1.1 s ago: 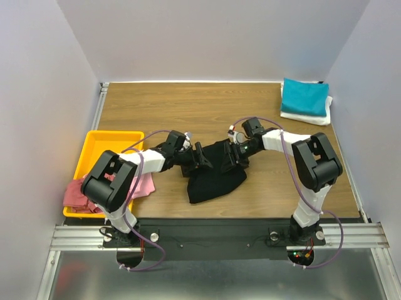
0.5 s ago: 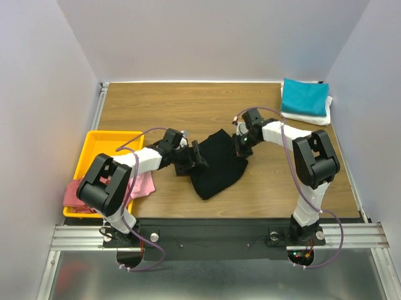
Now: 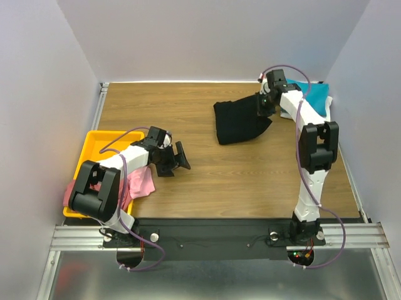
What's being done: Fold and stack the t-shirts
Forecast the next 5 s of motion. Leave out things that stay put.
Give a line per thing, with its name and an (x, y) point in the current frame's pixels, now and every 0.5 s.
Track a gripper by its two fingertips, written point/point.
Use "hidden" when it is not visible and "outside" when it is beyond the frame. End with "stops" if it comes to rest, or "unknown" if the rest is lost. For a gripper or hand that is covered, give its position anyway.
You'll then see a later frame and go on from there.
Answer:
black t-shirt: (242, 120) (254, 98) (291, 89) (297, 86) (303, 81) (305, 86) (307, 91) (309, 93) stops
robot's left gripper: (173, 175)/(190, 168) (174, 175)/(190, 168) (175, 175)/(191, 168) (174, 176)/(190, 169) (174, 176)/(190, 169) (174, 177)/(190, 169) (174, 177)/(190, 170) (174, 176)/(191, 169) (168, 175)/(186, 169) (167, 158)/(185, 151) (166, 151)/(184, 145)
robot's right gripper: (255, 117)/(256, 117) (268, 94)/(269, 94) (305, 85)/(306, 85) (310, 79)/(310, 80) (319, 75)/(319, 75) (326, 76)/(326, 77) (324, 93)/(325, 94) (322, 95)/(339, 104) (328, 87)/(348, 96) (243, 137)/(262, 139) (230, 156)/(249, 156)

